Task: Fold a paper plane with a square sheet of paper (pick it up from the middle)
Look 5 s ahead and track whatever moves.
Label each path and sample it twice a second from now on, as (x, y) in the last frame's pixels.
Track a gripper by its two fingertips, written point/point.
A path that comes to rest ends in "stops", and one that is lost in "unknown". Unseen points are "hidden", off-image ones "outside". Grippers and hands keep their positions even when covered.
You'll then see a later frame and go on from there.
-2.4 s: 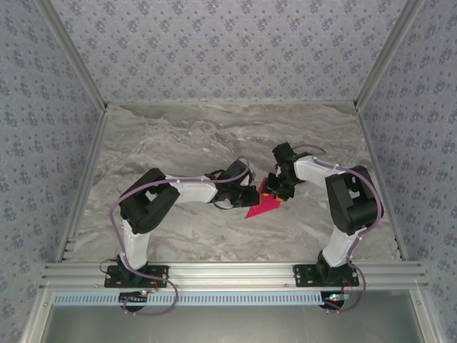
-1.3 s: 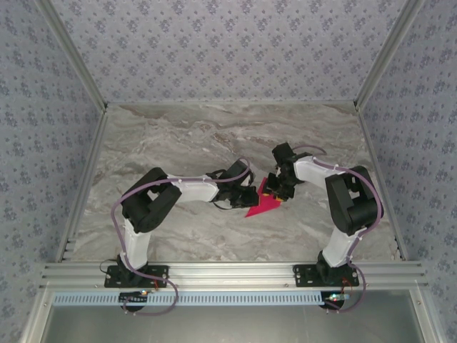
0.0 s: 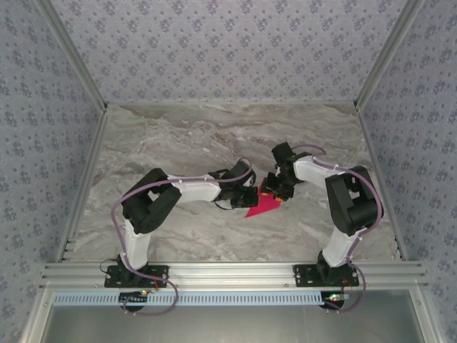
red folded paper: (267, 197) (267, 197) (267, 197) (267, 197) (262, 200) (257, 204) stops
robot's left gripper: (255, 204)/(256, 204) (255, 205)/(255, 205) (255, 205)/(255, 205) (255, 206)/(255, 206) (252, 208)/(252, 208) (243, 213)/(243, 213) (244, 213)/(244, 213) (244, 213)/(244, 213) (243, 205)/(245, 205) (252, 206)/(253, 206) (248, 213)/(248, 213)
robot's right gripper: (264, 194)/(274, 198) (269, 188)/(272, 189) (261, 197)/(261, 197) (270, 192)/(270, 192) (267, 189)/(268, 189) (259, 198)/(259, 198) (280, 183)/(281, 184) (258, 195)/(258, 195) stops

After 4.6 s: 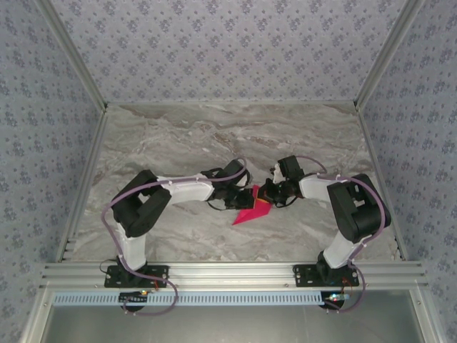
red folded paper: (256, 204) (256, 205) (256, 205) (256, 205) (255, 205) (255, 205) (255, 205) (255, 205) (254, 205) (249, 207) (244, 209)
robot's left gripper: (252, 207)/(252, 207) (246, 214)/(246, 214) (239, 219)/(240, 219) (241, 220)/(243, 220) (239, 222)/(240, 222) (233, 225)/(233, 225) (240, 212)/(240, 212) (240, 216)/(240, 216) (239, 217)/(239, 217) (229, 221)/(229, 221) (227, 222)/(227, 222)
robot's right gripper: (258, 198)/(258, 198) (258, 198)/(258, 198) (258, 198)/(258, 198) (258, 199)/(258, 199) (258, 199)/(258, 199) (258, 199)/(258, 199) (257, 199)/(257, 199) (257, 198)/(257, 199) (250, 194)/(250, 194) (239, 210)/(240, 210) (231, 214)/(231, 214)

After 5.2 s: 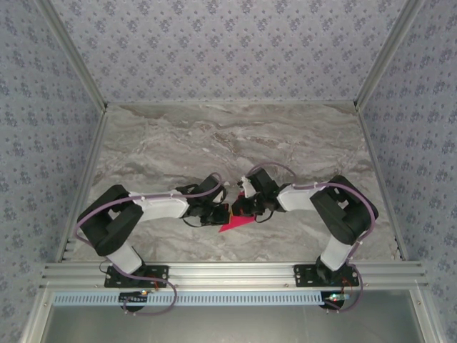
red folded paper: (242, 210) (243, 209) (243, 209) (243, 207) (244, 205) (245, 205) (246, 204) (246, 204) (245, 205) (243, 194) (243, 164)
robot's left gripper: (227, 222)/(227, 222) (227, 221)/(227, 221) (227, 221)/(227, 221) (233, 210)/(233, 210) (239, 209)/(239, 209) (230, 219)/(230, 219) (217, 228)/(217, 228) (211, 194)/(230, 193) (199, 188)/(221, 183) (199, 192)/(219, 183) (206, 185)/(219, 173)
robot's right gripper: (232, 213)/(232, 213) (260, 192)/(261, 192) (245, 197)/(245, 197) (243, 204)/(243, 204) (244, 201)/(244, 201) (245, 201)/(245, 201) (246, 200)/(246, 200) (257, 185)/(266, 192) (249, 191)/(255, 196) (243, 190)/(244, 190) (247, 155)/(247, 155)

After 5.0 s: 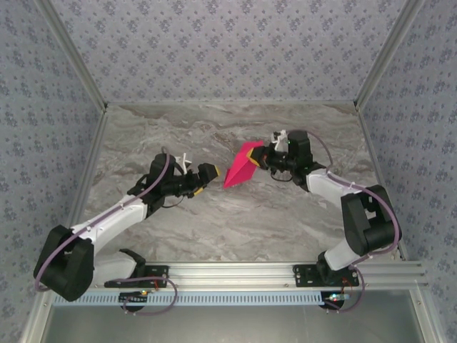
red folded paper: (243, 164) (235, 158) (230, 162) (211, 164) (198, 176) (202, 186) (203, 186) (209, 188) (218, 190) (226, 191) (226, 191)
robot's left gripper: (206, 185)/(219, 173) (219, 174)/(225, 162) (222, 169)/(224, 164) (213, 171)/(213, 170) (183, 175)/(184, 175) (196, 183)/(215, 187) (164, 186)/(189, 178) (152, 201)/(172, 186) (157, 200)/(177, 185) (168, 202)/(187, 188) (183, 201)/(201, 187)
robot's right gripper: (247, 155)/(247, 156) (235, 150)/(235, 151) (231, 152)/(231, 154) (242, 152)/(249, 161) (255, 164)/(269, 172) (261, 168)/(277, 175) (221, 189)/(228, 189) (200, 199)/(205, 198) (226, 203)/(231, 200) (227, 191)/(233, 190) (230, 191)/(236, 191)

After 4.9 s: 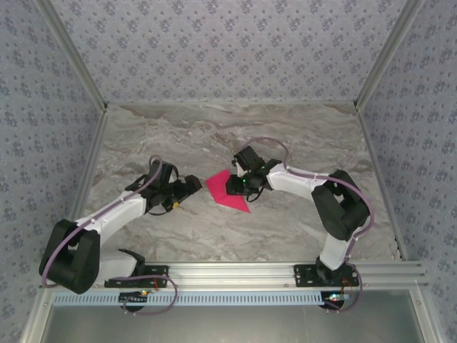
robot's left gripper: (180, 201)/(198, 187) (199, 200)/(213, 187) (212, 203)/(221, 193) (219, 199)/(224, 193) (222, 195)/(225, 193) (224, 195)/(225, 194) (224, 195)/(225, 194) (224, 195)/(224, 194) (217, 191)/(221, 186) (195, 186)/(202, 177) (209, 198)/(214, 192)
robot's right gripper: (229, 191)/(234, 191) (235, 194)/(239, 194) (238, 193)/(242, 195) (238, 193)/(241, 194) (236, 193)/(240, 195) (231, 193)/(244, 187) (229, 206)/(238, 194) (228, 202)/(233, 194) (230, 198)/(231, 197) (227, 201)/(228, 201) (224, 203)/(225, 202)

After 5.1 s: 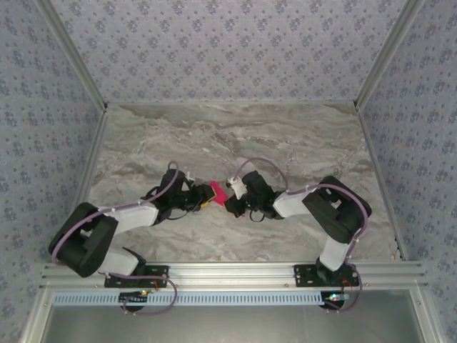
robot's left gripper: (211, 199)/(215, 194) (217, 192)/(220, 189) (217, 194)/(220, 190) (218, 192)/(221, 189) (217, 198)/(220, 196) stops
robot's right gripper: (224, 204)/(225, 203) (223, 204)/(225, 203) (225, 204)/(228, 202) (225, 205)/(225, 204) (223, 208)/(223, 208) (222, 208)/(223, 207) (222, 208)/(224, 207) (224, 208)/(227, 207) (226, 211)/(229, 210) stops

